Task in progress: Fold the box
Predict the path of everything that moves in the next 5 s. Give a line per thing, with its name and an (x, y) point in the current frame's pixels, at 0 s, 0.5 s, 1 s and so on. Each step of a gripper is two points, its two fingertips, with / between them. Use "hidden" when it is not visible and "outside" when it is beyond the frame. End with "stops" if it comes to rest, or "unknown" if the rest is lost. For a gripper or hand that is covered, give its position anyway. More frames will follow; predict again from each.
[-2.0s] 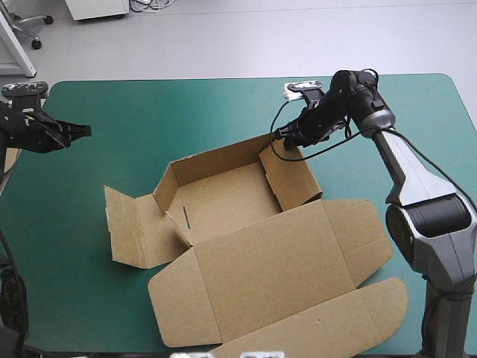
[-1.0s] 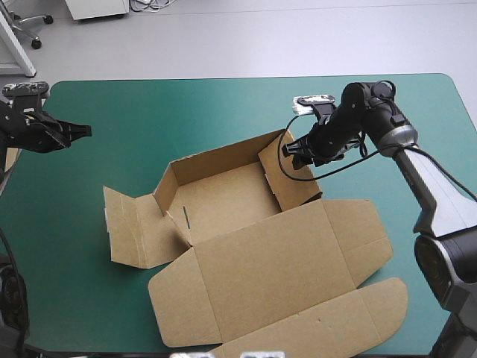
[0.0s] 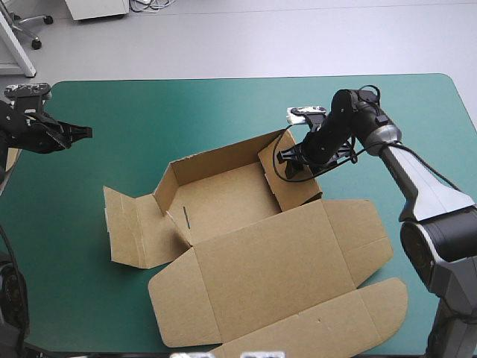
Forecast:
brown cardboard box: (262, 248) (265, 247) (267, 245) (279, 181) (270, 190) (261, 199) (254, 206) (255, 208) (258, 214) (262, 222) (264, 226)
left gripper: (63, 140)/(67, 141) (64, 141)/(68, 142) (65, 142)/(69, 143) (68, 144)/(72, 145) (104, 144)/(106, 146) (140, 144)/(141, 147) (170, 143)/(170, 146) (177, 138)/(177, 141) (180, 136)/(180, 139) (178, 135)/(178, 138) (180, 132)/(180, 137)
right gripper: (288, 178)/(317, 173) (295, 178)/(314, 174) (303, 176)/(311, 173) (353, 123)/(360, 122) (339, 127)/(346, 126) (324, 130)/(332, 129) (312, 134)/(320, 133) (309, 141)/(316, 140) (309, 146)/(316, 145) (309, 150)/(316, 149) (305, 153)/(312, 151)

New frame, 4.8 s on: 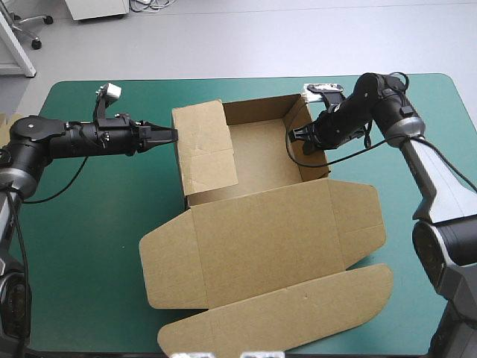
brown cardboard box: (264, 227) (264, 226) (266, 224) (261, 222) (253, 222) (244, 221) (248, 222) (247, 224) (243, 226) (238, 228) (238, 232)
left gripper: (177, 133)/(177, 138) (183, 130)/(183, 136) (198, 147)/(198, 152) (200, 150)/(203, 154) (177, 158)/(198, 154) (164, 160)/(180, 155) (165, 163)/(180, 160) (166, 164)/(179, 162) (165, 161)/(176, 160) stops
right gripper: (305, 154)/(312, 151) (305, 153)/(312, 151) (306, 151)/(313, 150) (303, 149)/(310, 148) (297, 150)/(304, 148) (293, 149)/(300, 147) (295, 150)/(302, 148) (296, 153)/(304, 151) (298, 157)/(305, 156) (299, 162)/(306, 161) (297, 166)/(304, 165)

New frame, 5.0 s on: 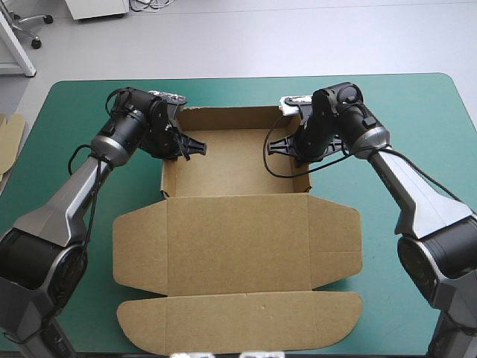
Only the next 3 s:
brown cardboard box: (238, 232) (240, 237) (240, 242) (240, 241) (240, 241) (241, 240) (242, 233)
left gripper: (165, 161)/(174, 161) (171, 169)/(180, 169) (175, 177)/(184, 177) (174, 177)/(183, 178) (173, 177)/(183, 178) (167, 176)/(186, 182) (163, 169)/(192, 176)
right gripper: (297, 166)/(304, 165) (296, 173)/(303, 171) (294, 179)/(303, 177) (294, 178)/(303, 177) (294, 178)/(303, 177) (290, 176)/(302, 174) (280, 172)/(311, 166)

